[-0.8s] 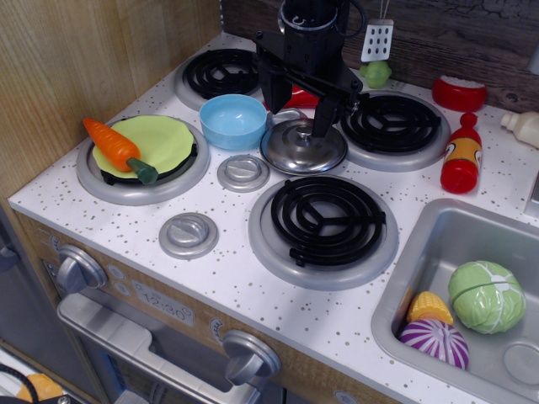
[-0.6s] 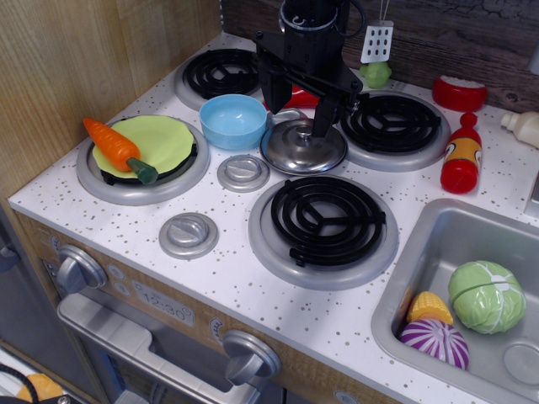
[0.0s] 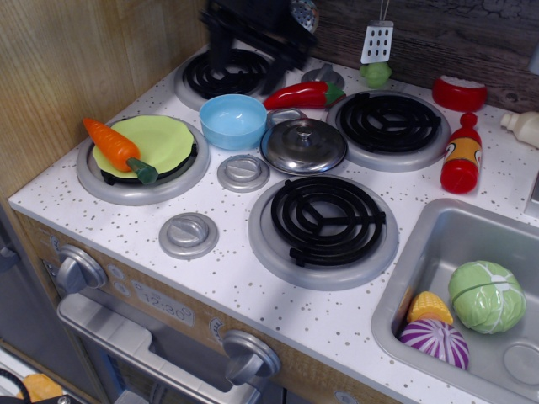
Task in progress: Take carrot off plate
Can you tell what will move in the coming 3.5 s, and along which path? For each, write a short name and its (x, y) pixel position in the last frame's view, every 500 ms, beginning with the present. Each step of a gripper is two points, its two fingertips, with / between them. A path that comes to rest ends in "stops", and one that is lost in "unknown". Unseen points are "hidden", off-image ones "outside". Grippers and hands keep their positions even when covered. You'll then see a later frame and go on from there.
orange toy carrot: (119, 150) (119, 150) (118, 150) (116, 151) (111, 142) (138, 113) (208, 155) (228, 204)
black robot gripper: (217, 71)/(267, 93) (145, 91)/(198, 106) (96, 118)/(150, 125) (85, 148)/(136, 148) (90, 141)/(132, 140) (116, 110)/(160, 114) (184, 151)/(227, 151) (207, 180)/(257, 175)

